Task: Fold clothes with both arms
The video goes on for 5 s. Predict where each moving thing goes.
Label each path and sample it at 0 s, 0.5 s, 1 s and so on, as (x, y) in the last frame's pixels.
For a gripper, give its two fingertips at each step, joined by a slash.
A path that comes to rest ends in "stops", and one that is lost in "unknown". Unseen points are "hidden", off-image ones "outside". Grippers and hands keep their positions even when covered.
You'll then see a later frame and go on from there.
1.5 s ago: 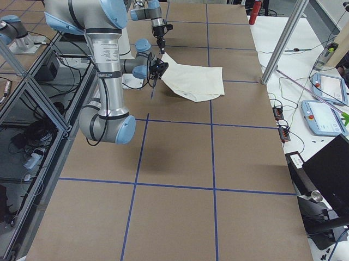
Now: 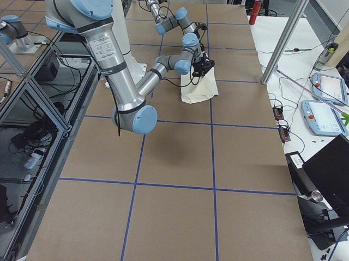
cream cloth garment: (198, 83) (201, 82) (203, 82) stops
robot's left gripper: (205, 56)/(205, 56) (216, 58)/(216, 58) (221, 59)/(221, 59) (219, 55)/(220, 56) (209, 61)/(209, 61) (201, 66)/(201, 66) (189, 67)/(189, 67) (185, 65)/(185, 65) (191, 60)/(191, 60) (198, 67)/(198, 67) (197, 67)/(197, 67)
robot's right gripper: (204, 77)/(203, 77) (213, 82)/(213, 82) (216, 85)/(216, 86) (216, 85)/(216, 86) (217, 84)/(216, 85) (217, 83)/(216, 84) (217, 84)/(216, 85) (217, 85)/(216, 85) (217, 84)/(216, 85) (218, 85)/(217, 86) (222, 83)/(217, 89)

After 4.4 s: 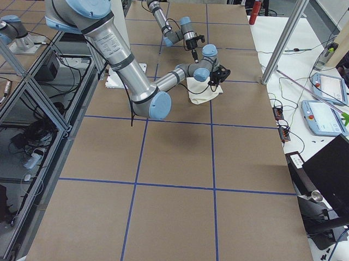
robot's left gripper: (197, 65)/(197, 65) (198, 68)/(198, 68) (195, 64)/(195, 64) (203, 51)/(203, 51) (203, 41)/(203, 41) (203, 41)/(203, 41) (202, 41)/(202, 41) (202, 41)/(202, 41) (203, 41)/(203, 41) (205, 39)/(205, 39) (213, 25)/(213, 25)
robot's right gripper: (217, 85)/(217, 86) (220, 84)/(216, 88) (228, 82)/(221, 92) (222, 78)/(216, 88) (214, 75)/(209, 83) (201, 77)/(199, 81) (211, 78)/(211, 78) (221, 80)/(221, 80) (237, 90)/(237, 90) (243, 93)/(243, 93) (236, 107)/(236, 107)

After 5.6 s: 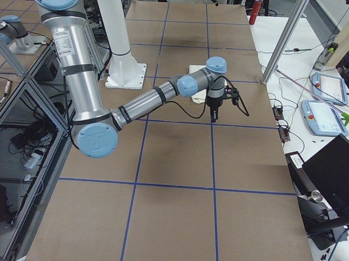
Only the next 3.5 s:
robot's left gripper: (215, 1)/(215, 2) outside outside outside outside outside outside outside
robot's right gripper: (206, 124)/(206, 124) (198, 124)/(198, 134) (196, 131)/(194, 146) (186, 145)/(185, 162) (185, 147)/(184, 165) stops

